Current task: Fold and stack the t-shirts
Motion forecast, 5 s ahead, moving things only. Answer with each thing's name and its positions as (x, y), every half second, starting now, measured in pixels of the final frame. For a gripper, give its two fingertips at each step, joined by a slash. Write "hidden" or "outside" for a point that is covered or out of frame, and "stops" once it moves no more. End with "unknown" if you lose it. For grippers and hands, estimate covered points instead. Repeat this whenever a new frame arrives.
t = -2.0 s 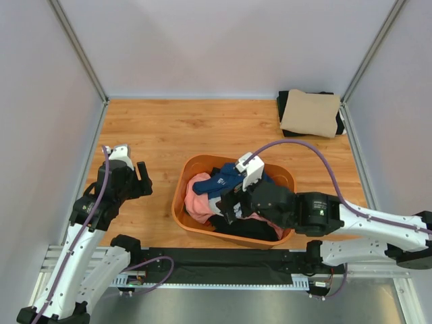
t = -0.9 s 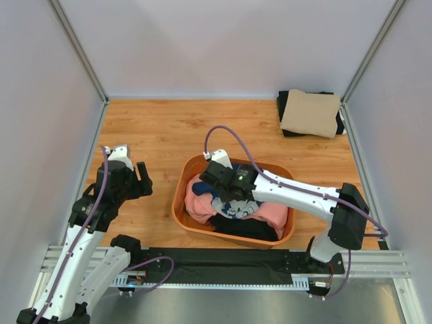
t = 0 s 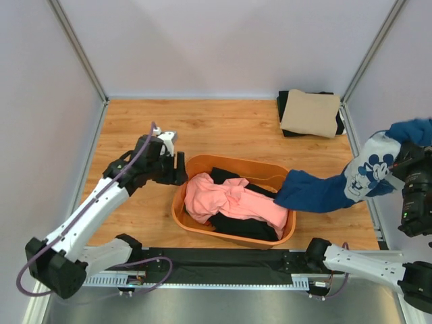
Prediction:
blue Mickey Mouse t-shirt: (351, 176) (331, 173) (316, 171) (298, 179) (232, 136) (225, 194) (225, 194) (225, 194) (226, 193) (227, 192) (228, 175)
orange plastic basket: (234, 201) (222, 186) (145, 128) (116, 118) (113, 113) stops
pink t-shirt: (233, 202) (221, 189) (144, 128) (117, 116) (117, 111) stops
black t-shirt: (243, 213) (230, 199) (153, 126) (126, 114) (124, 111) stops
robot's left gripper: (172, 176)/(187, 178) (174, 168)/(174, 168) (104, 151)/(104, 151) (96, 148)/(96, 140) (92, 139)/(93, 116) (106, 174)/(114, 153) (137, 180)/(153, 169) (146, 184)/(163, 176) (153, 178)/(170, 171) (173, 176)/(181, 173) (174, 153)/(174, 153)
robot's right gripper: (408, 141)/(408, 141) (382, 146)/(382, 146) (344, 147)/(345, 147) (308, 160)/(308, 160) (266, 109)/(266, 109) (288, 180)/(312, 188) (244, 167)/(267, 168) (256, 173)/(259, 173) (261, 162)/(261, 162) (270, 158)/(270, 158) (291, 149)/(291, 149)

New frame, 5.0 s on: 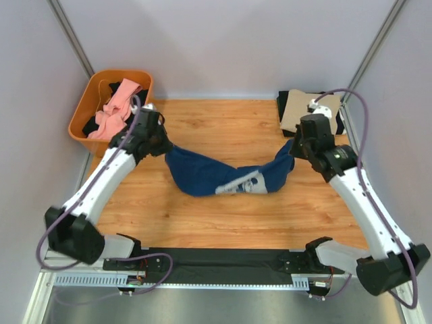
blue Mickey Mouse t-shirt: (228, 173) (243, 166) (266, 192) (260, 194) (260, 194) (260, 192) (260, 187) (246, 183) (224, 164) (230, 175) (232, 177)
robot's left gripper: (172, 148)/(172, 148) (126, 135)/(126, 135) (146, 148)/(147, 148) (148, 173)/(164, 167) (175, 177)/(186, 175) (188, 180)/(188, 180) (178, 157)/(178, 157) (104, 125)/(104, 125) (122, 51)/(122, 51) (140, 139)/(152, 136) (152, 204)/(163, 199)
robot's right gripper: (294, 146)/(294, 146) (386, 145)/(386, 145) (344, 146)/(344, 146) (301, 163)/(301, 163) (293, 162)/(293, 162) (295, 160)/(295, 160) (305, 149)/(305, 149) (408, 161)/(408, 161) (324, 74)/(329, 75) (287, 133)/(313, 140) (274, 183)/(295, 192)

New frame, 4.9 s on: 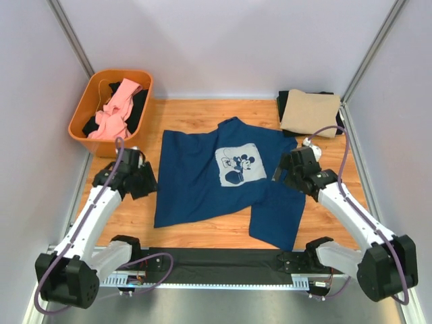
blue Mickey Mouse t-shirt: (232, 177) (232, 177) (234, 174) (232, 162) (232, 159) (232, 159) (232, 159) (232, 159) (232, 159) (232, 159) (227, 155)
robot's left gripper: (148, 193)/(159, 189) (156, 218)/(167, 211) (168, 202)/(168, 202) (150, 169)/(157, 164) (146, 186)/(154, 181) (147, 180)/(153, 176) (148, 174)/(154, 170) (150, 169)/(153, 167) (152, 166)/(152, 166) (151, 162)/(151, 162) (148, 160)/(148, 160)
robot's right gripper: (275, 178)/(297, 186) (277, 187)/(297, 198) (276, 177)/(293, 187) (277, 166)/(297, 176) (278, 177)/(298, 188) (270, 186)/(289, 195) (270, 186)/(288, 194) (269, 190)/(288, 198) (264, 199)/(281, 205) (254, 209)/(259, 211) (268, 191)/(268, 191)

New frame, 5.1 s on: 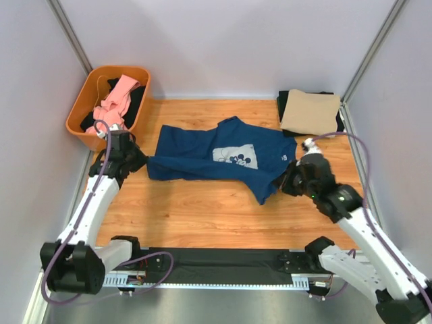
blue Mickey Mouse t-shirt: (227, 155) (248, 171) (257, 194) (239, 185) (237, 190) (237, 190) (236, 188) (229, 183) (228, 182) (228, 182) (225, 176)
robot's left gripper: (147, 158)/(147, 158) (126, 146)/(126, 146) (60, 130)/(60, 130) (132, 100)/(132, 100) (142, 131)/(151, 127) (167, 156)/(175, 154) (172, 155)/(177, 153) (160, 144)/(163, 142) (152, 139)/(157, 136) (165, 166)/(169, 165) (164, 165)/(168, 163)
robot's right gripper: (273, 182)/(273, 182) (348, 167)/(348, 167) outside (313, 72)/(313, 72) (271, 123)/(294, 124) (257, 141)/(276, 145) (243, 142)/(260, 146) (229, 116)/(245, 122) (232, 113)/(251, 118) (255, 151)/(276, 153) (241, 141)/(261, 142)

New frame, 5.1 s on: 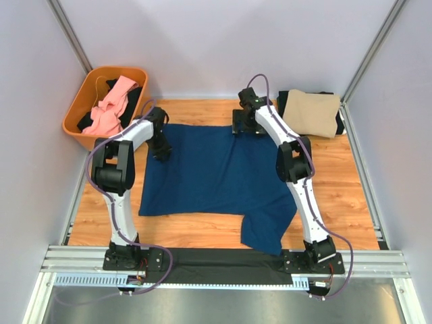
blue Mickey Mouse t-shirt: (225, 175) (223, 168) (223, 168) (223, 168) (223, 168) (223, 167) (221, 160) (220, 153) stops
robot's left gripper: (164, 161)/(167, 160) (162, 146)/(165, 144) (136, 200)/(147, 191) (139, 211)/(147, 203) (144, 202)/(144, 202) (144, 201)/(144, 201) (139, 185)/(139, 185) (142, 169)/(142, 169) (144, 157)/(148, 153) (141, 178)/(149, 172) (146, 184)/(153, 178)
robot's right gripper: (239, 137)/(259, 137) (240, 125)/(259, 127) (257, 160)/(280, 165) (267, 200)/(287, 209) (263, 229)/(285, 237) (269, 239)/(274, 241) (272, 194)/(272, 194) (280, 154)/(280, 154) (270, 127)/(284, 133) (277, 163)/(292, 170) (274, 178)/(287, 186)

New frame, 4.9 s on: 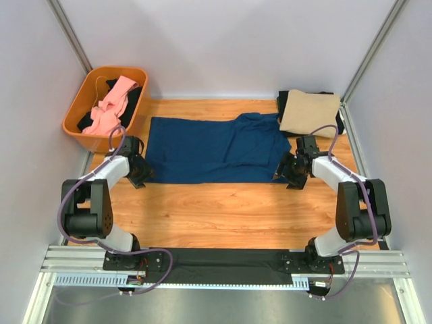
blue Mickey Mouse t-shirt: (219, 151) (219, 150) (220, 139) (220, 177) (219, 181) stops
robot's left gripper: (145, 185)/(153, 178) (151, 173)/(151, 173) (136, 151)/(136, 151) (138, 204)/(138, 204) (130, 195)/(138, 185) (130, 167)/(136, 162) (135, 163)/(141, 158) (143, 155)/(150, 150) (153, 150)/(161, 145) (146, 144)/(155, 140) (159, 137)/(167, 134)
robot's right gripper: (273, 178)/(287, 186) (283, 175)/(283, 175) (295, 150)/(295, 150) (289, 198)/(293, 202) (286, 175)/(300, 186) (258, 112)/(272, 117) (253, 122)/(262, 124) (256, 124)/(256, 124) (256, 128)/(256, 128) (261, 131)/(261, 131) (269, 122)/(269, 122)

